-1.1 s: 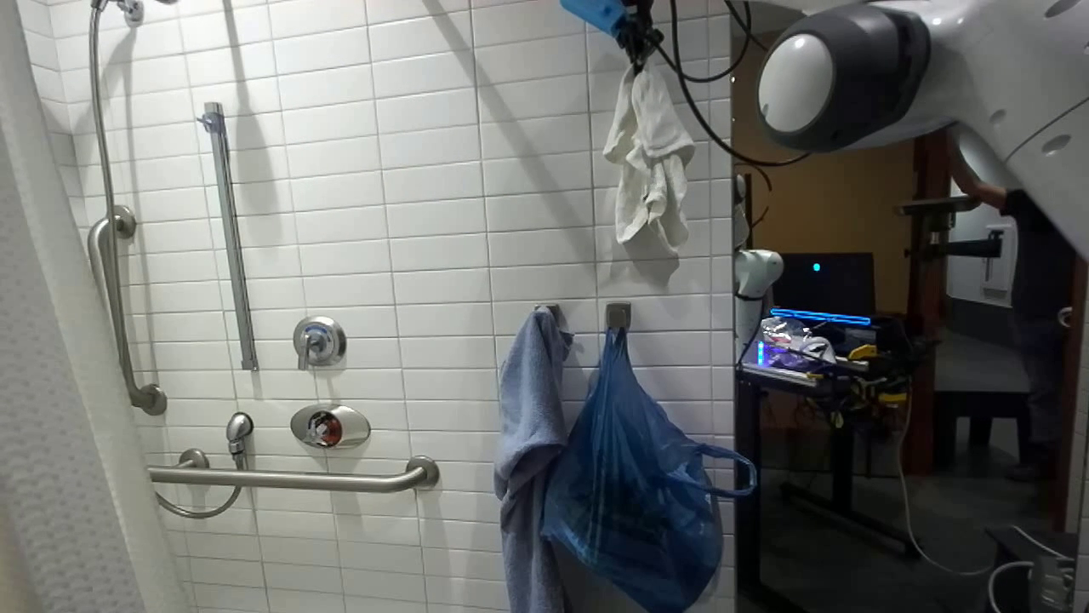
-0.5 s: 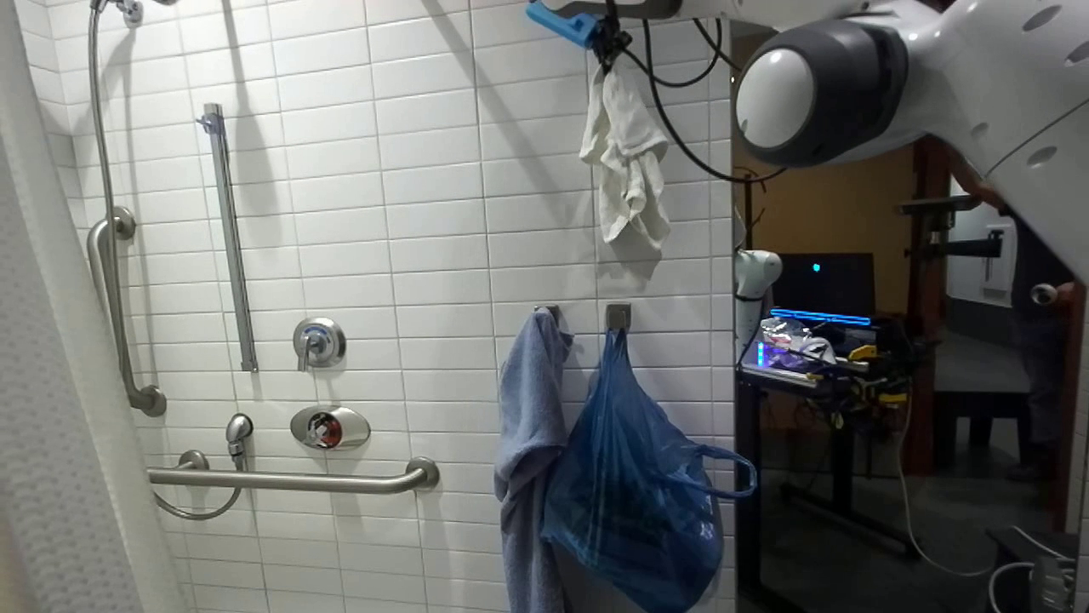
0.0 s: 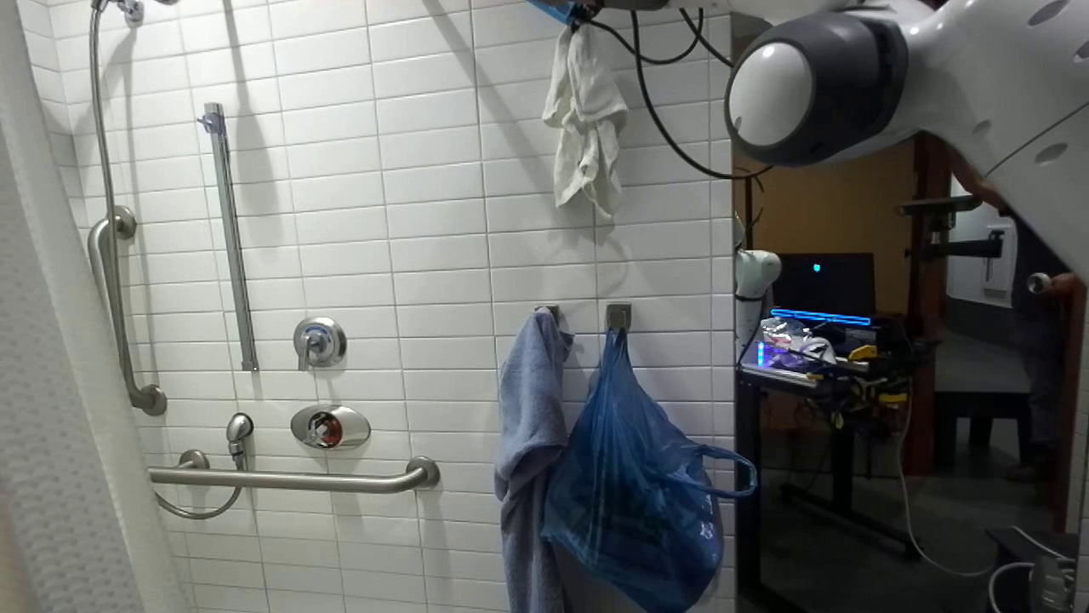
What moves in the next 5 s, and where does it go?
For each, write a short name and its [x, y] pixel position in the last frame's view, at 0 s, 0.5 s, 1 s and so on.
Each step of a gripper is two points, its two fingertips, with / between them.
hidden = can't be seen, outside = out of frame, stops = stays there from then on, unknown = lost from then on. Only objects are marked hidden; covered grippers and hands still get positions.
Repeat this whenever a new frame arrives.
white cloth: [585, 119] [584, 111] [585, 111] [588, 112] [591, 114] [595, 121] [602, 129] [609, 139] [615, 148] [622, 199] [650, 325]
gripper: [577, 27]/[575, 27] [574, 15]/[572, 14] [575, 11]/[573, 10] [577, 18]/[573, 15] [582, 20]/[570, 12] [588, 30]/[560, 13] [591, 35]/[553, 13] [592, 43]/[553, 23] [602, 55]/[561, 42] [608, 75]/[564, 68] [617, 91]/[571, 88]

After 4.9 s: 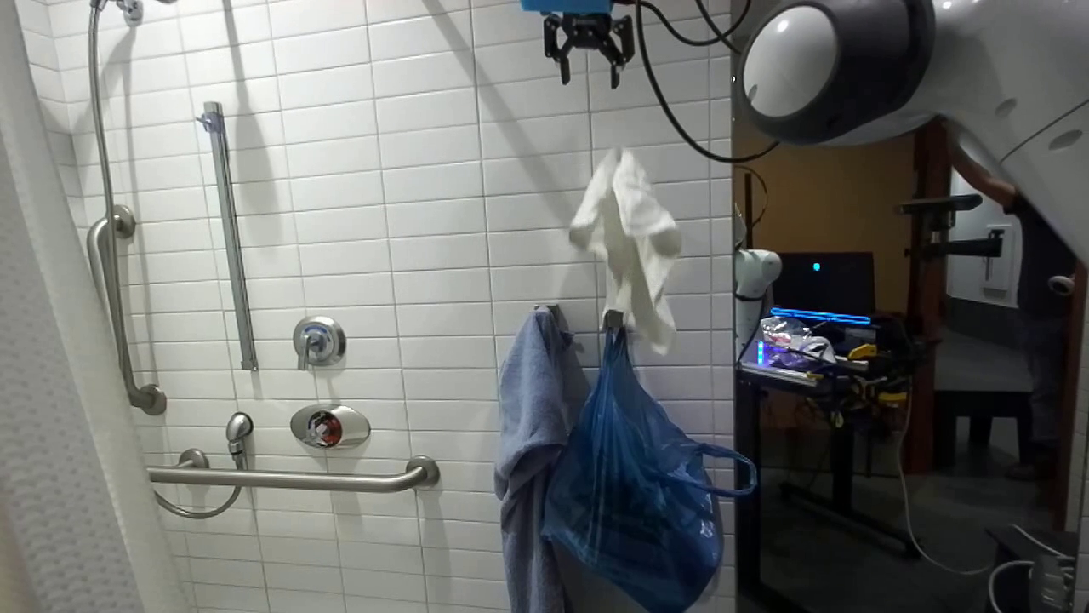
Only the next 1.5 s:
white cloth: [628, 240] [682, 453] hidden hidden

